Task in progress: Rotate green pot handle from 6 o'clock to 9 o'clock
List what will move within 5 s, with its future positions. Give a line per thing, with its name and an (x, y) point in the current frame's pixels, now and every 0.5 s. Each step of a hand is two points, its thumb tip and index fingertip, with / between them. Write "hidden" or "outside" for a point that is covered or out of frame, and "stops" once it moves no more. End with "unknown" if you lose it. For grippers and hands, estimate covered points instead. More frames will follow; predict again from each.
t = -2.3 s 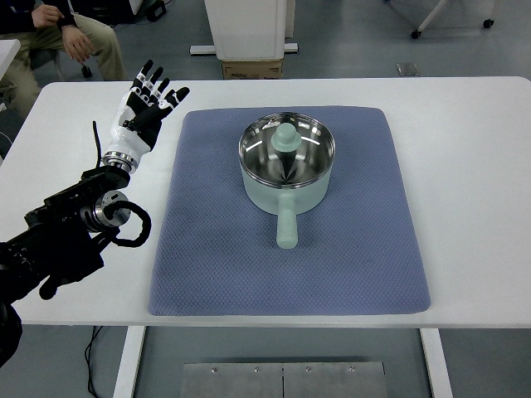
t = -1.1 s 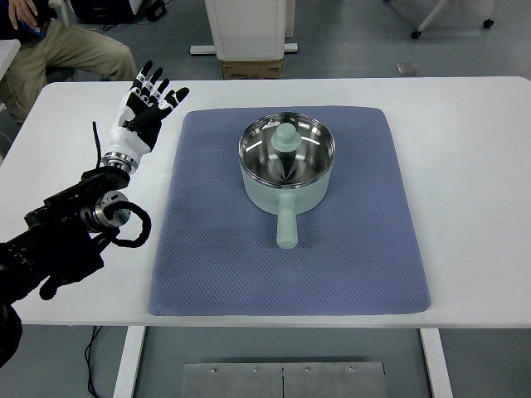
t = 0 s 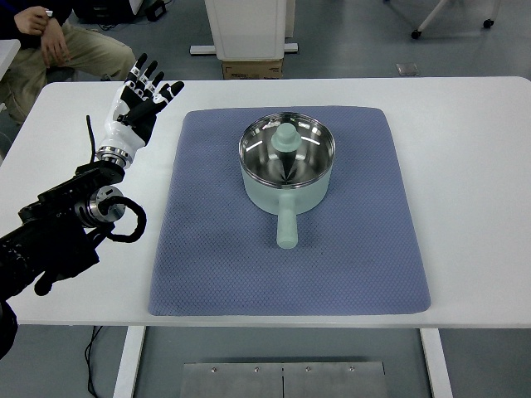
black and white robot hand: (183, 84)/(145, 55) (170, 76)/(131, 45) (165, 69)/(126, 36) (165, 53)/(126, 13) (171, 44)/(136, 0) (190, 42)/(158, 0) (213, 25)/(192, 0) (250, 31)/(243, 0) (283, 74)/(299, 1) (303, 118)/(370, 19) (311, 158)/(419, 81)

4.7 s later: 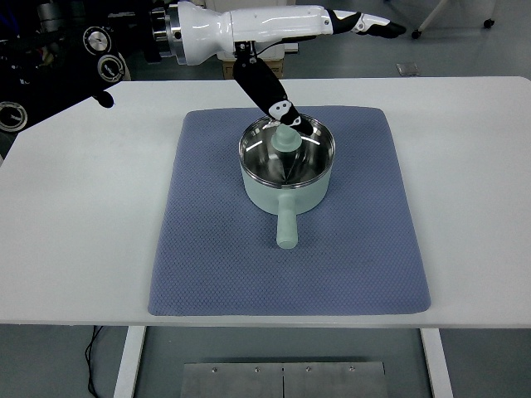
green pot with lid: (287, 167) (287, 167) (287, 167) (287, 167) (287, 167) (287, 167) (287, 167) (286, 167) (282, 167) (276, 167) (272, 167)
black and white robot hand: (311, 132)/(405, 31) (303, 171)/(410, 108) (285, 202)/(391, 172) (266, 224)/(367, 215) (241, 234)/(337, 235) (248, 240)/(342, 239) (241, 252)/(333, 259) (224, 249)/(310, 266) (205, 241)/(286, 266) (177, 226)/(255, 256) (153, 220)/(227, 254)

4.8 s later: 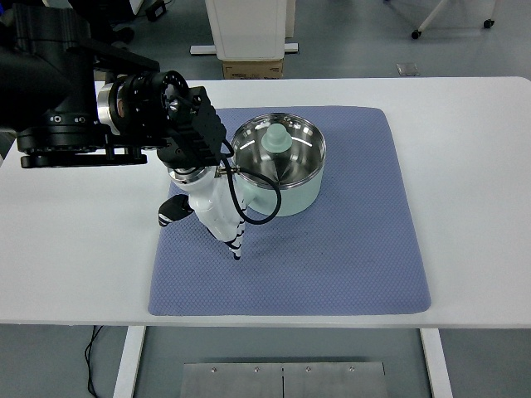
green pot with lid: (274, 167) (270, 166) (266, 163) (263, 161) stops
black and white robot hand: (162, 226)/(237, 259) (140, 212)/(213, 248) (123, 195)/(195, 231) (110, 187)/(182, 223) (102, 182)/(173, 216) (100, 177)/(170, 211) (120, 193)/(191, 228) (159, 212)/(235, 243) (232, 194)/(313, 182) (292, 155)/(367, 94) (283, 103)/(318, 31)

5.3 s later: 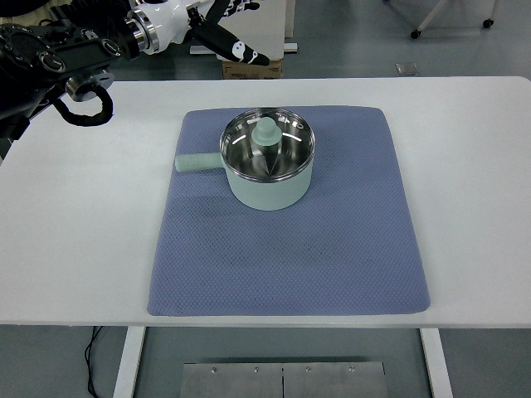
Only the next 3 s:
black and white robot hand: (268, 63)/(264, 0) (237, 44)/(212, 0) (200, 50)/(171, 0) (190, 57)/(156, 8) (179, 65)/(142, 31) (180, 76)/(144, 53) (181, 82)/(144, 64)

